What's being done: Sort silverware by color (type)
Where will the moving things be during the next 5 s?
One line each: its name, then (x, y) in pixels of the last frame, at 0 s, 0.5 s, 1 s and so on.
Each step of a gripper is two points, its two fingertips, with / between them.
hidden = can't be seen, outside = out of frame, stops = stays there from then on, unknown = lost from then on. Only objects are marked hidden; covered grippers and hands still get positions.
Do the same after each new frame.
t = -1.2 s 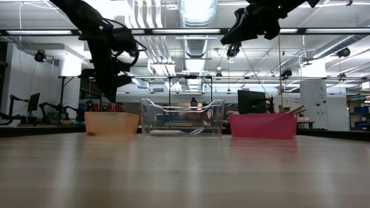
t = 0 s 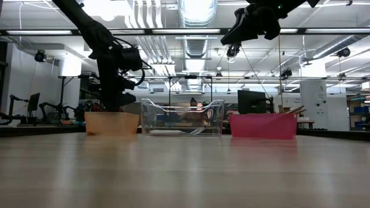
dark utensil: (106, 125) (102, 132) stops
robot's left gripper: (115, 117)/(115, 117) (113, 119)/(114, 119) (119, 114)/(120, 114) (136, 87)/(136, 87) (119, 62)/(119, 62) (112, 61)/(112, 61) (109, 66)/(109, 66) (106, 69)/(106, 69) (107, 74)/(107, 74) (107, 78)/(107, 78) (107, 78)/(107, 78)
robot's right gripper: (222, 43)/(221, 43) (222, 43)/(221, 42) (222, 43)/(221, 43) (228, 57)/(227, 57) (249, 53)/(249, 53) (270, 50)/(269, 50) (281, 59)/(280, 59) (283, 71)/(282, 71) (281, 78)/(281, 78) (280, 83)/(280, 84) (280, 83)/(280, 84)

